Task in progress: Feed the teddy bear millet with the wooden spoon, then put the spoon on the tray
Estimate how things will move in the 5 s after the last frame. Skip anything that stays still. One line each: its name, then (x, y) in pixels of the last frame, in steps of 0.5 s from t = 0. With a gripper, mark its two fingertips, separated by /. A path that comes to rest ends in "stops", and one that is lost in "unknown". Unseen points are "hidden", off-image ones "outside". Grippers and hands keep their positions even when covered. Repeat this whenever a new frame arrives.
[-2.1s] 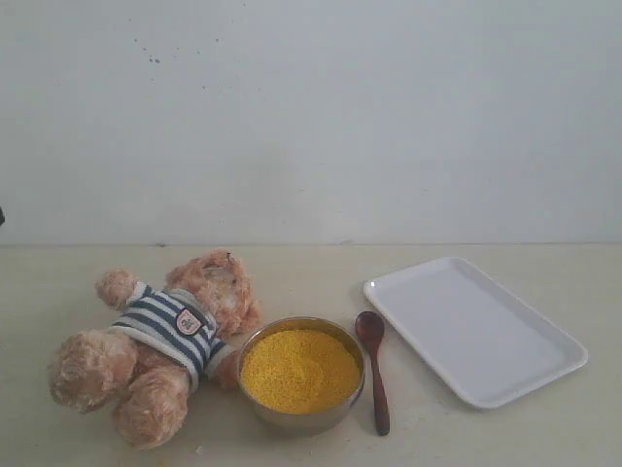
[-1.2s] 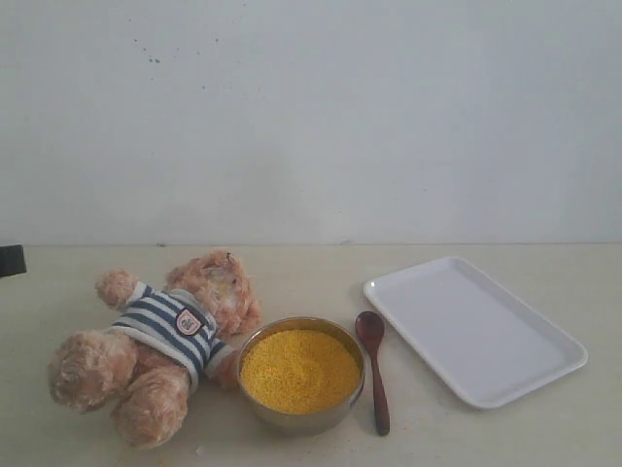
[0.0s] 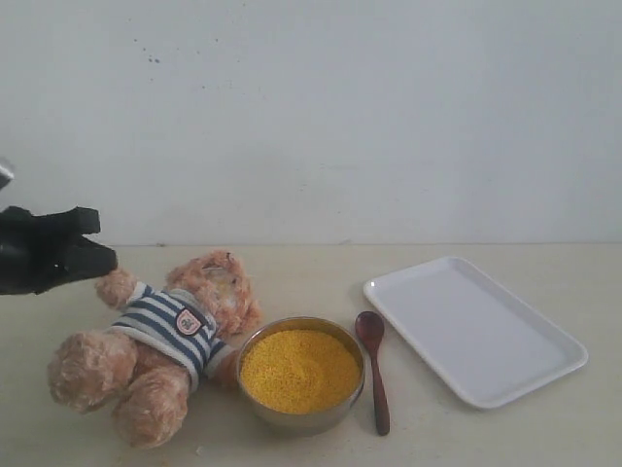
teddy bear in striped sweater: (160, 342) (160, 342) (162, 342) (171, 337) (180, 322) (134, 299) (103, 294) (124, 274) (135, 265) (141, 259) (147, 253)
robot's left gripper: (119, 261)/(121, 260) (122, 271)/(124, 269) (116, 349)/(156, 313) (169, 349)/(209, 310) (193, 328)/(212, 316) (134, 279)/(148, 260) (109, 293)/(124, 269) (144, 293)/(155, 266) (163, 252)/(166, 221) (164, 250)/(169, 224) (175, 252)/(180, 226)

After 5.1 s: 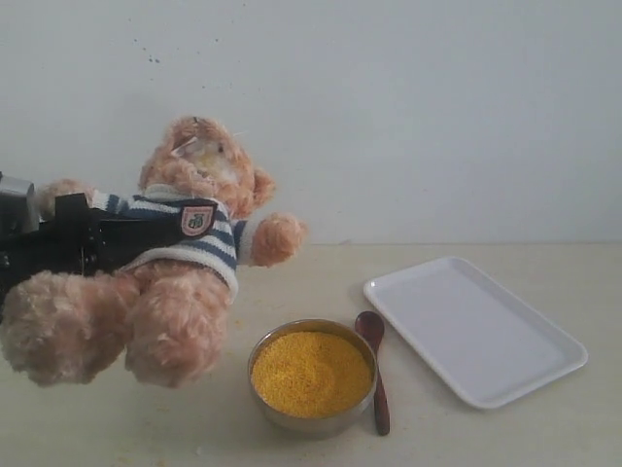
teddy bear in striped sweater: (149, 252) (155, 284) (155, 277) (155, 275) (155, 275) (155, 275) (155, 275) (155, 275) (155, 274) (155, 275) (135, 268)
dark wooden spoon: (375, 368) (375, 368) (375, 368) (375, 368) (376, 367) (378, 367) (379, 366) (384, 364) (410, 336) (413, 283) (412, 290)
white rectangular tray: (474, 331) (474, 331) (474, 331) (474, 331) (474, 331) (474, 331) (474, 331) (476, 330) (488, 328) stops
robot's left gripper: (183, 251)/(189, 226) (194, 280)/(203, 260) (192, 269)/(200, 247) (191, 267)/(199, 244) (192, 270)/(200, 248) (191, 267)/(199, 244) (191, 267)/(199, 244) (192, 267)/(199, 244) (193, 265)/(200, 243) (194, 265)/(200, 241) (169, 273)/(177, 245)
robot's right gripper: outside (516, 397)/(517, 397) (425, 442)/(426, 441) (377, 406)/(433, 371) (366, 418)/(413, 387) (370, 425)/(420, 400) (389, 412)/(404, 406) (391, 411)/(405, 406) (425, 407)/(440, 403) (449, 311)/(464, 307) (431, 342)/(441, 332)

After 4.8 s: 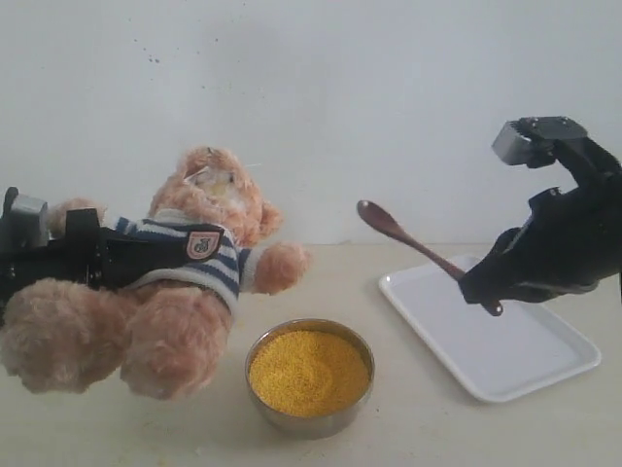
teddy bear in striped sweater: (155, 276) (106, 255) (95, 248) (97, 254) (99, 263) (101, 272) (101, 272) (101, 272) (101, 276) (105, 307) (111, 375)
dark wooden spoon: (424, 251) (395, 348) (363, 344) (357, 338) (357, 337) (357, 337) (372, 351) (360, 346) (370, 335) stops
robot's left gripper: (188, 277)/(196, 250) (117, 255)/(124, 227) (114, 253)/(122, 227) (113, 252)/(122, 228) (118, 264)/(128, 240) (121, 271)/(131, 249) (122, 271)/(132, 249) (122, 271)/(132, 249) (122, 271)/(132, 249) (126, 296)/(137, 274) (135, 371)/(144, 345)
robot's right gripper: (457, 292)/(469, 287) (454, 392)/(463, 376) (412, 339)/(412, 315) (372, 328)/(366, 308) (394, 324)/(390, 304) (400, 337)/(396, 318) (418, 367)/(415, 347) (396, 363)/(397, 343) (410, 347)/(413, 328) (416, 357)/(421, 338) (414, 361)/(421, 343)

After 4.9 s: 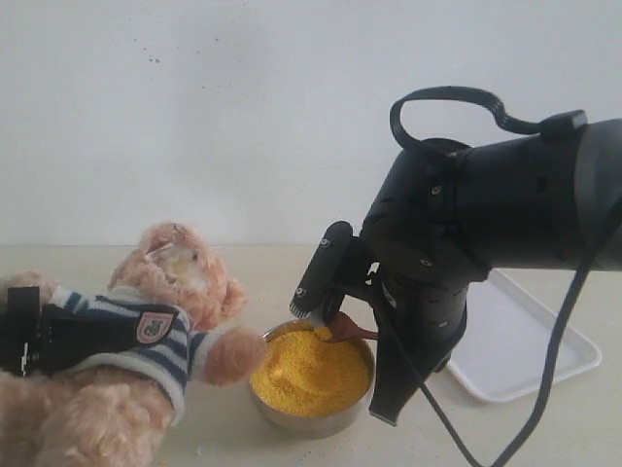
teddy bear in striped sweater: (111, 363) (110, 424) (110, 461) (109, 459) (111, 450) (113, 439) stops
dark wooden spoon: (375, 337) (368, 343) (352, 347) (303, 347) (272, 347) (244, 347) (235, 350) (235, 352) (217, 355) (207, 351) (225, 333)
robot's left gripper: (135, 358)/(144, 331) (133, 435)/(144, 412) outside/(136, 451) outside/(136, 448) (126, 459)/(139, 437) (130, 450)/(141, 425) stops
robot's right gripper: (415, 360)/(421, 342) (411, 361)/(419, 343) (391, 370)/(400, 354) (340, 373)/(353, 357) (292, 314)/(308, 299) (280, 361)/(288, 336) (301, 345)/(307, 321) (309, 387)/(315, 362) (291, 383)/(296, 358) (275, 380)/(275, 355) (301, 349)/(304, 325)

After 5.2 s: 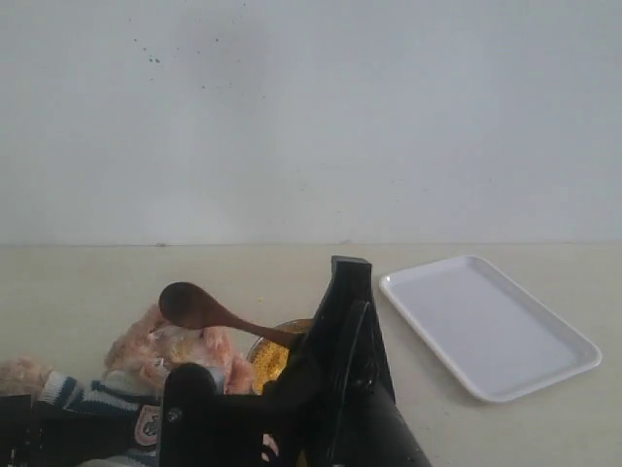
teddy bear in striped sweater: (112, 443) (117, 445) (117, 443) (106, 451) (106, 453) (110, 435) (115, 416) (118, 407) stops
dark wooden spoon: (239, 324) (294, 306) (321, 289) (352, 318) (334, 347) (334, 337) (328, 313) (316, 288) (241, 296) (226, 280) (224, 292)
robot's left gripper: (130, 453)/(142, 431) (130, 452)/(142, 433) (129, 446)/(141, 430) (117, 454)/(134, 442) (117, 455)/(134, 442) (117, 454)/(134, 436) (127, 435)/(135, 398) stops
robot's right gripper: (314, 358)/(317, 334) (350, 349)/(361, 330) (360, 300)/(366, 284) (390, 324)/(393, 307) (371, 359)/(376, 342) (372, 347)/(377, 330) (381, 340)/(389, 327) (365, 311)/(376, 299) (286, 314)/(298, 301) (286, 296)/(295, 277) (280, 321)/(285, 299)

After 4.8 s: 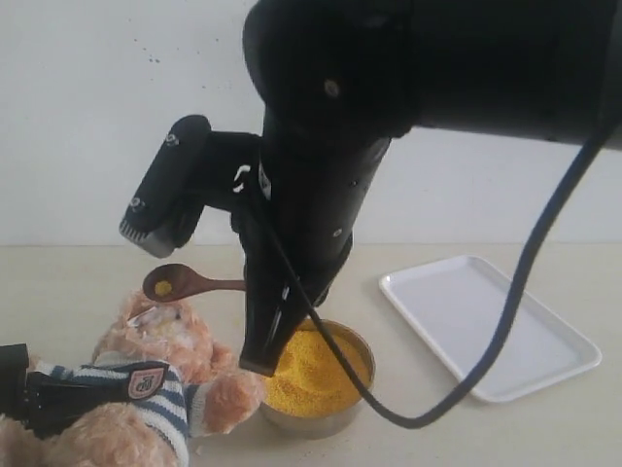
dark wooden spoon: (227, 285) (219, 304) (224, 299) (236, 287) (251, 261) (327, 273) (380, 300) (389, 320) (397, 350) (403, 324) (409, 283)
robot's right gripper: (280, 304)/(287, 283) (274, 326)/(277, 303) (272, 302)/(274, 279) (281, 290)/(280, 267) (285, 267)/(286, 244) (357, 256)/(360, 235) (422, 323)/(434, 310) (419, 349)/(431, 336) (430, 382)/(442, 369) (427, 361)/(438, 347) (447, 297)/(453, 281)

